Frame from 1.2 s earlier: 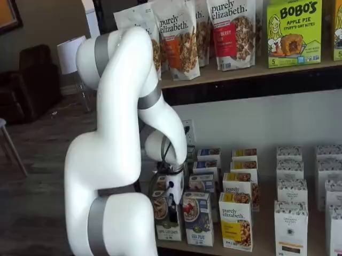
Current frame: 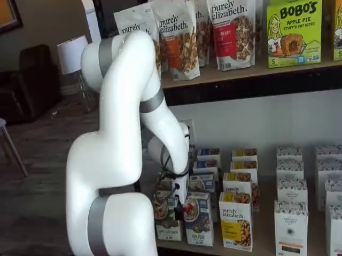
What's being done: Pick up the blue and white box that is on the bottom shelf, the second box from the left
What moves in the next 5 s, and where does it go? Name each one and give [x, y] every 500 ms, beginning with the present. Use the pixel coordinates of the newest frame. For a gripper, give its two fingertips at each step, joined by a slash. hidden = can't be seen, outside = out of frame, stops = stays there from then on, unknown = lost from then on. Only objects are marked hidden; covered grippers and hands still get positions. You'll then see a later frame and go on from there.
gripper: [179, 217]/[184, 198] [179, 218]/[184, 200] [175, 218]/[180, 200] [178, 212]/[183, 195] [182, 206]/[186, 188] [187, 202]/[191, 185] [189, 202]/[193, 185] [192, 206]/[196, 189] [192, 209]/[196, 193] [192, 211]/[195, 195] [192, 210]/[195, 197]

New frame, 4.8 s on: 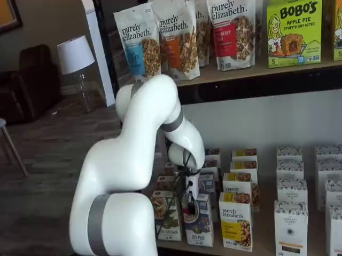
blue and white Flax Plus box: [198, 220] [198, 220] [198, 220] [198, 220] [198, 220] [198, 221] [197, 223] [192, 225] [181, 225] [173, 221] [167, 213]
gripper: [192, 210]/[195, 196] [192, 209]/[195, 197] [192, 210]/[195, 198] [192, 209]/[195, 199] [192, 209]/[194, 200] [193, 209]/[195, 202] [192, 211]/[193, 204] [187, 213]/[189, 204] [175, 214]/[178, 205] [167, 210]/[169, 201] [159, 200]/[162, 191]

